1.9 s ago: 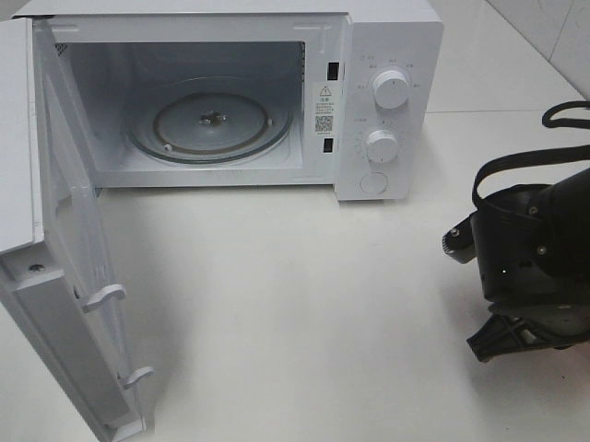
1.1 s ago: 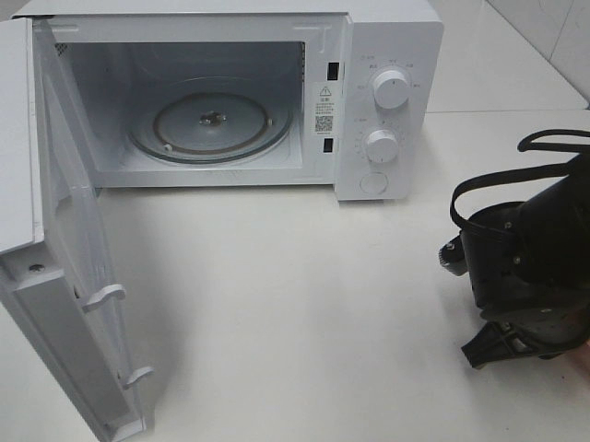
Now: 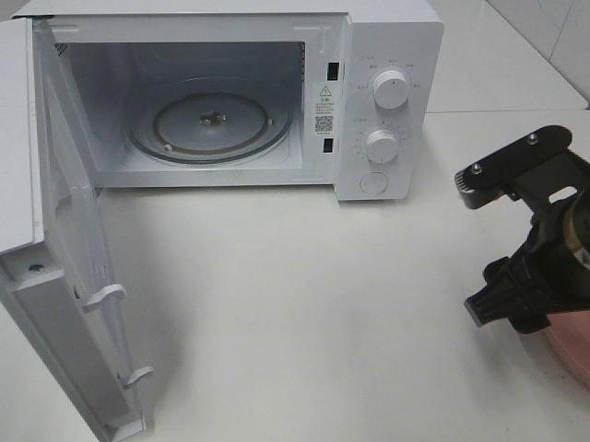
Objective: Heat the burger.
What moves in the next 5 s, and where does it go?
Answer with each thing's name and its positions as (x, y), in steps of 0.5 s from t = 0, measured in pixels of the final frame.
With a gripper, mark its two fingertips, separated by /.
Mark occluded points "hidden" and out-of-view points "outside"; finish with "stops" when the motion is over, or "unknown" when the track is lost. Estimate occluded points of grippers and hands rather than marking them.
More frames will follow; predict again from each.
right gripper: (529, 324)/(583, 293) (568, 357)/(588, 324) outside outside outside outside outside outside outside outside outside

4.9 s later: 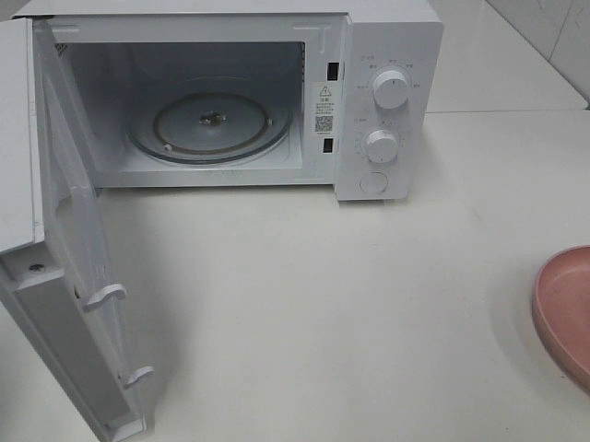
white microwave door: (63, 238) (63, 238) (63, 238) (134, 195) (192, 116) (191, 119) (189, 116) stops
left gripper: outside outside outside (65, 140)/(47, 203) (173, 104)/(175, 157) (246, 94)/(261, 138) (303, 87)/(324, 126) (326, 77)/(350, 118) (318, 135)/(357, 163) (281, 223)/(285, 260) outside

